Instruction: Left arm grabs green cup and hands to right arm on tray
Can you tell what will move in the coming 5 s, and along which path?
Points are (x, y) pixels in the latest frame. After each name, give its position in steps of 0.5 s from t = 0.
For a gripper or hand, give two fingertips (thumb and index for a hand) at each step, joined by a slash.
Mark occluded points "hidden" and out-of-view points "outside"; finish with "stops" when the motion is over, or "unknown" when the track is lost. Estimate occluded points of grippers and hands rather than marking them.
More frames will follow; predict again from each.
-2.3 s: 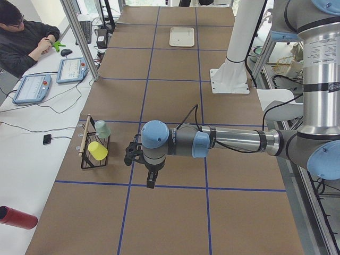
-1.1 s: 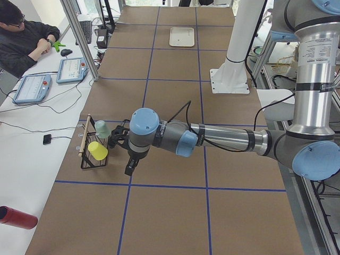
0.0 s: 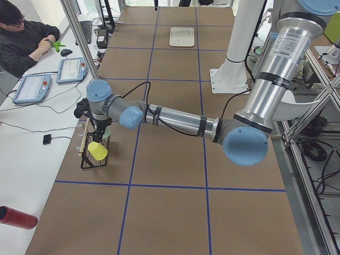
pale green cup: (103, 129) (103, 129) (103, 129) (103, 129) (103, 129) (103, 129) (103, 129) (102, 127) (100, 125) (98, 118) (96, 110)
robot's left gripper: (100, 140)/(109, 125) (96, 128)/(102, 114) (98, 127)/(103, 115) (99, 131)/(104, 119) (99, 131)/(105, 120) (99, 131)/(104, 120) (99, 131)/(104, 121) (99, 129)/(103, 121) (96, 126)/(100, 118) (95, 119)/(99, 110) (91, 110)/(96, 101)

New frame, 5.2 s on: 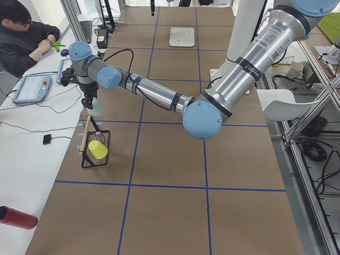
pale green cup: (95, 107) (101, 99) (111, 84) hidden hidden hidden hidden hidden hidden hidden hidden
hand on the left: (49, 40)/(52, 44) (49, 40)/(52, 44) (49, 41)/(52, 45) (49, 41)/(52, 44) (49, 40)/(52, 44) (48, 39)/(52, 44) (47, 38)/(52, 43) (48, 39)/(53, 44) (51, 41)/(56, 46) (54, 44)/(58, 47) (56, 45)/(60, 48)
robot's left gripper: (91, 108)/(95, 99) (97, 102)/(100, 92) (109, 86)/(110, 77) (122, 73)/(121, 63) (134, 61)/(132, 51) (149, 49)/(145, 39) (163, 40)/(158, 29) (171, 33)/(167, 22) (174, 31)/(170, 21) (176, 32)/(171, 22) (180, 32)/(175, 23)
robot's right gripper: (153, 16)/(153, 12) (150, 16)/(150, 12) (145, 15)/(147, 13) (144, 15)/(147, 16) (145, 14)/(149, 18) (151, 12)/(153, 19) (159, 11)/(159, 21) (167, 7)/(167, 21) (175, 7)/(176, 23) stops

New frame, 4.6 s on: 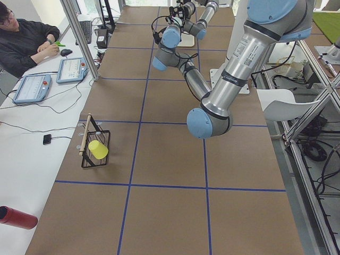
pale green cup: hidden hidden hidden hidden hidden hidden hidden hidden (169, 30) (162, 33) (154, 35)
hand on the right: (42, 45)/(39, 51) (47, 45)/(45, 51) (51, 46)/(52, 51) (52, 46)/(55, 51) stops
robot's left gripper: (177, 32)/(172, 22) (181, 32)/(176, 23) (181, 32)/(177, 22) (181, 33)/(177, 23) (181, 33)/(177, 23) (182, 33)/(177, 23) (182, 33)/(177, 23) (182, 36)/(177, 21) (181, 39)/(176, 24) (174, 51)/(171, 35) (157, 72)/(158, 56)
robot's right gripper: (177, 8)/(179, 24) (176, 9)/(178, 25) (175, 10)/(177, 26) (174, 13)/(176, 24) (175, 16)/(176, 22) (175, 16)/(176, 23) (175, 20)/(175, 21) (175, 20)/(175, 21) (170, 24)/(170, 25) (160, 30)/(160, 31) (152, 31)/(152, 32)

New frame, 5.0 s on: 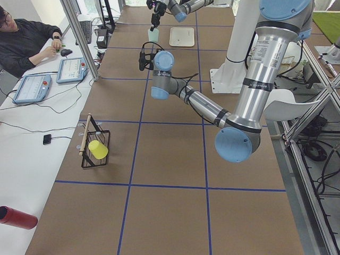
pale green cup: (153, 36) (152, 30) (152, 25) (151, 20) (158, 22) (165, 24) (171, 26) (174, 27) (177, 29) stops
robot's left gripper: (155, 74)/(156, 58) (142, 105)/(148, 90) (137, 139)/(146, 125) (147, 167)/(155, 151) (159, 179)/(164, 161) stops
robot's right gripper: (151, 31)/(151, 32) (147, 26)/(147, 26) (145, 22)/(145, 21) (151, 19)/(151, 19) (159, 21)/(160, 20) (168, 25)/(168, 25) (174, 27)/(174, 27) (177, 28)/(177, 28) (178, 29)/(178, 29) (178, 30)/(178, 27) (178, 28)/(177, 22)

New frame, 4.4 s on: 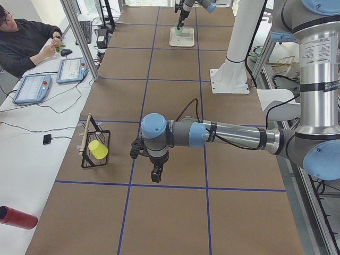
robot's left gripper: (158, 179)/(164, 161) (158, 179)/(164, 161) (157, 178)/(163, 160) (161, 184)/(165, 166) (161, 189)/(166, 170) (160, 185)/(164, 165) (159, 186)/(163, 166) (160, 185)/(165, 165) (163, 185)/(168, 165) stops
robot's right gripper: (178, 30)/(178, 28) (179, 29)/(178, 24) (172, 21)/(171, 15) (166, 9)/(164, 3) (166, 2)/outside (169, 1)/outside stops

